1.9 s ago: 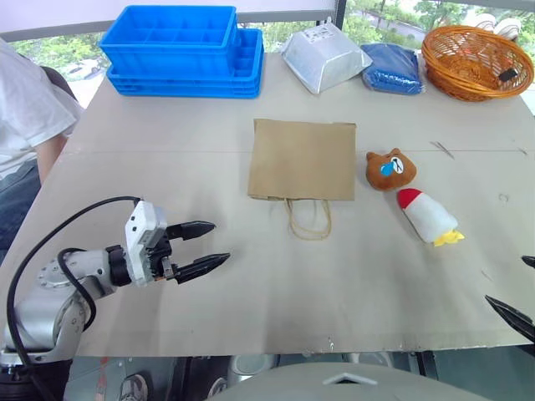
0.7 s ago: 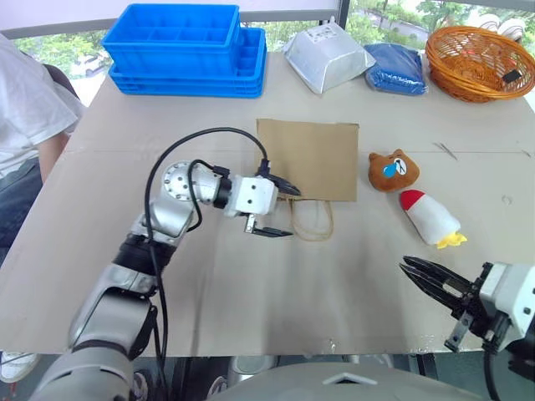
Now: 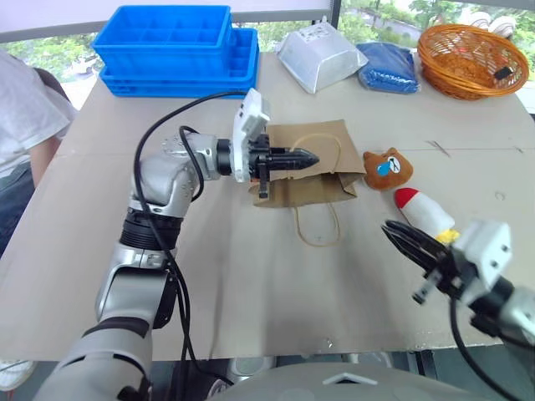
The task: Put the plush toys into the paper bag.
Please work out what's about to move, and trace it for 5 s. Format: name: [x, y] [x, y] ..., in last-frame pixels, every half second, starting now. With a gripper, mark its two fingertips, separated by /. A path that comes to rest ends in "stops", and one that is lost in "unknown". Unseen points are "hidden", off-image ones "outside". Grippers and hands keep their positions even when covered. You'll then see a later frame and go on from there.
brown paper bag: [308, 164] [287, 164] [241, 178] [241, 187] [237, 187] [237, 186] [252, 156] [270, 140] [309, 153] [328, 160] [262, 153]
left gripper: [318, 158]/[318, 160] [333, 124]/[334, 127] [306, 124]/[307, 128] [285, 160]/[287, 163] [280, 167]/[281, 170] [278, 160]/[278, 163] [256, 98]/[258, 101] [262, 77]/[264, 80] [289, 93]/[291, 96] [302, 95]/[304, 98] [286, 100]/[288, 103]
right gripper: [385, 221]/[381, 226] [315, 170]/[313, 174] [278, 184]/[277, 188] [281, 188]/[280, 192] [294, 183]/[293, 188] [253, 206]/[252, 210] [260, 187]/[259, 191] [288, 179]/[286, 183] [366, 144]/[339, 174] [387, 140]/[359, 162] [334, 88]/[310, 103]

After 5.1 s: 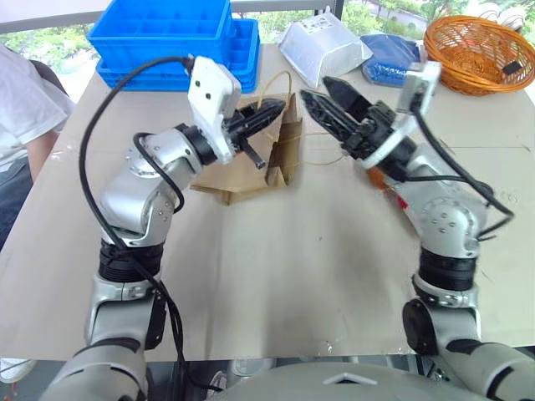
brown paper bag: [248, 152] [250, 158] [259, 162] [268, 169] [262, 169] [259, 166] [259, 168] [262, 171] [262, 171] [264, 170] [260, 169]
brown bear plush: [390, 170] [390, 170] [390, 170] [390, 170] [390, 170] [390, 170] [390, 170] hidden [381, 165] [362, 163] [281, 180]
white and red rocket plush: [429, 216] [421, 213] [401, 210] [329, 178] [298, 176] [315, 166] [282, 170] [276, 170] [275, 168] [278, 167] hidden
left gripper: [283, 101]/[285, 104] [293, 107]/[294, 109] [292, 112]/[293, 115] [303, 116]/[304, 119] [299, 133]/[301, 136] [301, 128]/[302, 131] [299, 131]/[300, 134] [295, 137]/[296, 140] [299, 132]/[301, 135] stops
right gripper: [324, 78]/[300, 91] [436, 198]/[415, 218] [414, 203]/[395, 215] [334, 168]/[327, 183] [294, 156]/[289, 189] [316, 152]/[310, 182] [298, 150]/[288, 181] [342, 142]/[327, 182] [392, 162]/[380, 181] [372, 162]/[366, 169] [281, 172]/[276, 181]

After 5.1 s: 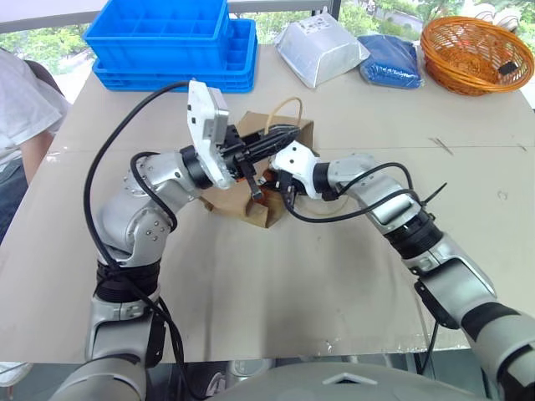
brown paper bag: [259, 169] [257, 175] [257, 175] [255, 172] [257, 171] [256, 171] [255, 171] [273, 164] [308, 150] [308, 154] [312, 158]
brown bear plush: [264, 184] [279, 193] [293, 196] [272, 193] [276, 199] [275, 198] [273, 198] [278, 190] [289, 172] [292, 170] [297, 174]
white and red rocket plush: hidden [271, 170] [271, 170] [267, 169] [269, 169] [268, 169] [267, 169] [286, 160] [322, 146] [324, 154] [327, 158]
left gripper: [298, 127]/[300, 130] [293, 138]/[295, 140] [298, 139]/[300, 141] [298, 139]/[300, 141] [293, 137]/[294, 140] [293, 137]/[295, 140] [293, 135]/[295, 138] [282, 109]/[284, 113] [270, 62]/[272, 65] [287, 76]/[289, 79] [276, 112]/[280, 122]
right gripper: [262, 174]/[258, 184] [286, 169]/[283, 198] [325, 175]/[313, 198] [275, 178]/[273, 183] [270, 179]/[268, 183] [313, 193]/[301, 203] [327, 208]/[311, 218] [326, 150]/[324, 153] [348, 50]/[344, 55] [333, 95]/[330, 100] [342, 122]/[334, 135]

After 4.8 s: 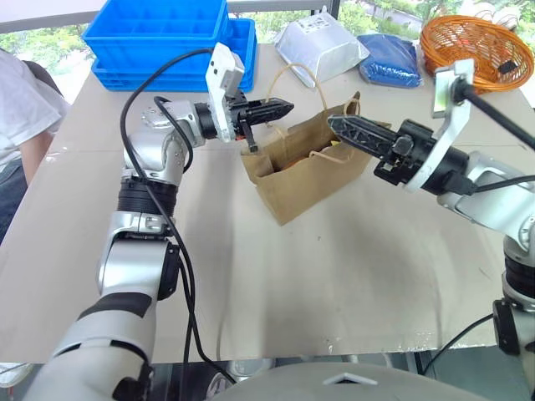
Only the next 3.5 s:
brown paper bag: [312, 158] [312, 158] [312, 158] [315, 158] [313, 153] [314, 150] [326, 158] [318, 186]
left gripper: [293, 104]/[294, 107] [251, 124]/[259, 144] [247, 153]/[258, 179] [262, 161]/[281, 191] [274, 157]/[297, 181] [277, 153]/[288, 165] [287, 164]/[289, 167] [270, 159]/[280, 179]
right gripper: [329, 117]/[327, 121] [362, 129]/[344, 156] [366, 185]/[360, 198] [316, 187]/[315, 194] [294, 180]/[293, 186] [309, 186]/[308, 192] [339, 201]/[336, 207] [410, 221]/[382, 265]

